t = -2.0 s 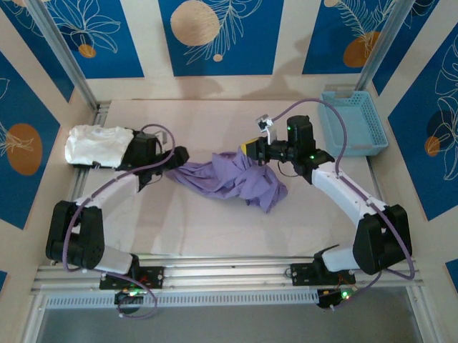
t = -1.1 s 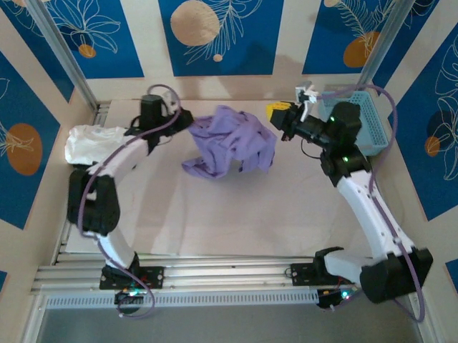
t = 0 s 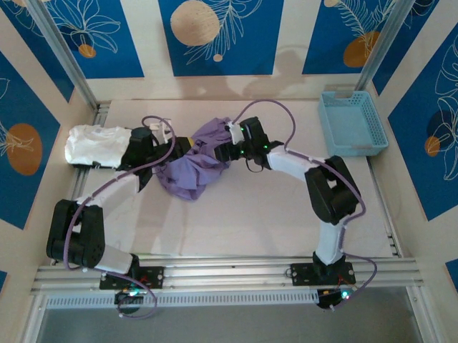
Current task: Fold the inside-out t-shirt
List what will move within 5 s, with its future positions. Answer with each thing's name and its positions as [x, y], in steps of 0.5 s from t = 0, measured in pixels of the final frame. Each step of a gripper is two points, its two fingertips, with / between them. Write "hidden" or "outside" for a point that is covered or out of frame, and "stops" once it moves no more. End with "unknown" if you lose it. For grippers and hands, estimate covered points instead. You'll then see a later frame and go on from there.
purple t-shirt: [196, 161] [201, 162] [226, 170] [238, 180] [239, 181] [238, 180] [228, 170] [219, 190] [220, 191] [221, 172] [219, 173]
robot's left gripper: [193, 142]/[193, 142] [194, 143]/[194, 143] [173, 122]/[173, 122] [193, 200]/[193, 200] [188, 188]/[202, 192] [213, 189]/[213, 189] [187, 137]/[187, 137] [201, 157]/[201, 157] [204, 160]/[204, 160] [195, 130]/[195, 130] [186, 155]/[190, 155]
robot's right gripper: [217, 151]/[229, 146] [220, 144]/[222, 143] [251, 124]/[251, 123] [245, 209]/[251, 205] [234, 195]/[238, 193] [244, 189]/[245, 189] [272, 157]/[272, 157] [257, 197]/[267, 192] [224, 189]/[230, 181] [257, 118]/[257, 118] [240, 159]/[240, 158]

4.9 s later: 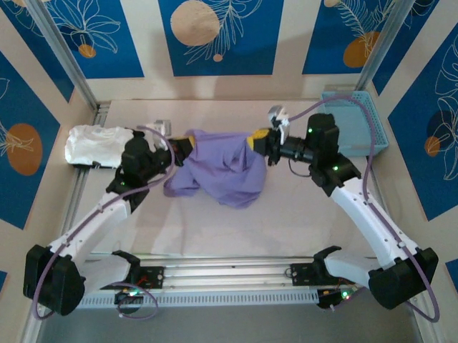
purple t-shirt: [220, 167] [215, 196] [220, 202] [220, 199] [266, 151] [251, 175] [245, 182] [247, 182] [253, 181] [251, 184] [249, 184]
robot's left gripper: [191, 138]/[192, 138] [173, 185]/[186, 186] [221, 185]/[234, 194] [233, 191]/[233, 191] [237, 122]/[237, 122] [183, 186]/[193, 185] [212, 189]/[228, 194] [224, 185]/[224, 185] [206, 167]/[206, 167] [202, 175]/[202, 175] [201, 175]/[201, 175]
robot's right gripper: [248, 137]/[248, 137] [230, 233]/[233, 227] [250, 200]/[260, 199] [259, 189]/[260, 189] [306, 97]/[306, 97] [213, 147]/[218, 146] [242, 175]/[251, 173] [254, 184]/[257, 184] [286, 151]/[286, 151] [241, 183]/[250, 177] [224, 194]/[227, 191]

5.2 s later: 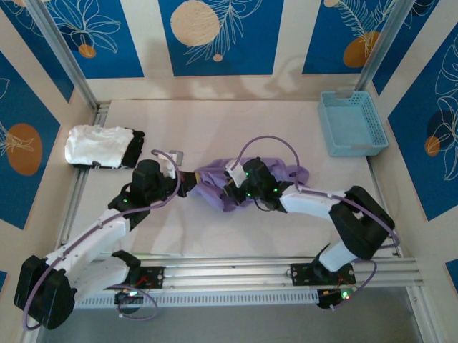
robot's left gripper: [197, 174]/[197, 174] [188, 162]/[188, 162] [178, 166]/[193, 168] [211, 184]/[221, 188] [214, 177]/[214, 177] [212, 175]/[212, 175] [212, 175]/[212, 175] [212, 175]/[212, 175] [208, 172]/[208, 172] [208, 167]/[209, 167] [213, 179]/[219, 184]
robot's right gripper: [226, 186]/[226, 185] [237, 172]/[237, 172] [224, 175]/[224, 175] [224, 167]/[224, 167] [234, 162]/[234, 162] [234, 170]/[241, 167] [226, 176]/[233, 172] [223, 172]/[230, 169] [233, 162]/[233, 162] [229, 163]/[229, 163] [230, 157]/[230, 157]

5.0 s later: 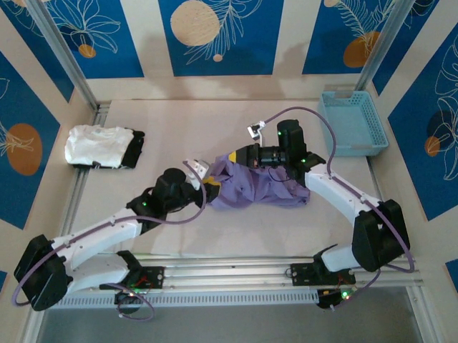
purple t-shirt: [253, 182] [253, 181] [249, 181] [248, 181] stops
robot's left gripper: [213, 179]/[220, 184] [226, 174]/[232, 178] [228, 163]/[234, 166] [233, 164]/[233, 164] [224, 162]/[224, 162] [218, 159]/[218, 159] [209, 158]/[209, 158] [210, 161]/[210, 161] [210, 161]/[210, 161] [206, 160]/[206, 160] [193, 163]/[199, 161]
robot's right gripper: [230, 157]/[230, 157] [232, 155]/[232, 155] [232, 154]/[232, 154] [239, 152]/[239, 152] [240, 171]/[245, 167] [233, 173]/[233, 172] [240, 177]/[241, 177] [233, 180]/[238, 175] [223, 179]/[231, 170] [231, 169]/[231, 168] [225, 177]/[226, 177]

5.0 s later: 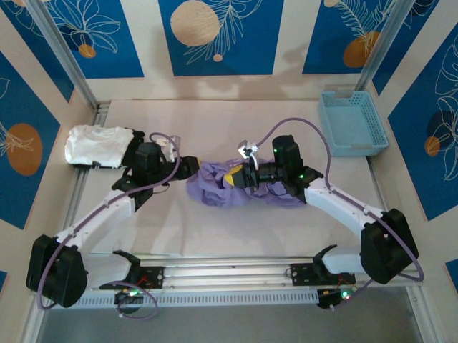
robot's left gripper: [194, 162]/[199, 161] [210, 180]/[218, 182] [216, 180]/[221, 182] [219, 178]/[219, 178] [221, 175]/[221, 175] [220, 173]/[220, 173] [216, 170]/[216, 170] [209, 163]/[212, 163] [215, 175]/[221, 179] [222, 175]/[227, 178] [227, 168]/[227, 168]
robot's right gripper: [225, 177]/[226, 177] [225, 176]/[225, 176] [226, 177]/[226, 176] [228, 176]/[228, 176] [234, 170]/[240, 166] [224, 192]/[230, 184] [228, 180]/[229, 180] [230, 178]/[230, 178] [231, 177]/[232, 176] [231, 177]/[231, 177] [236, 170]/[238, 169]

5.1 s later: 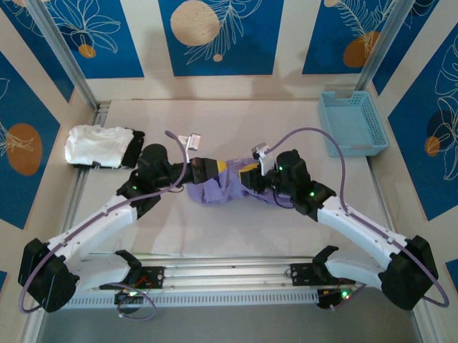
robot's left gripper: [226, 166]/[226, 166] [227, 164]/[227, 164] [218, 161]/[220, 160] [216, 171]/[222, 171] [220, 182]/[224, 184] [214, 182]/[214, 182] [211, 207]/[211, 207] [206, 211]/[206, 211] [204, 210]/[204, 210] [207, 189]/[207, 189] [209, 184]/[209, 184]
robot's right gripper: [239, 172]/[243, 169] [226, 191]/[233, 184] [230, 180]/[230, 180] [238, 179]/[238, 179] [240, 178]/[240, 178] [249, 201]/[252, 199] [241, 200]/[250, 194] [221, 211]/[232, 203] [234, 198]/[234, 198] [250, 177]/[250, 177] [248, 175]/[251, 175]

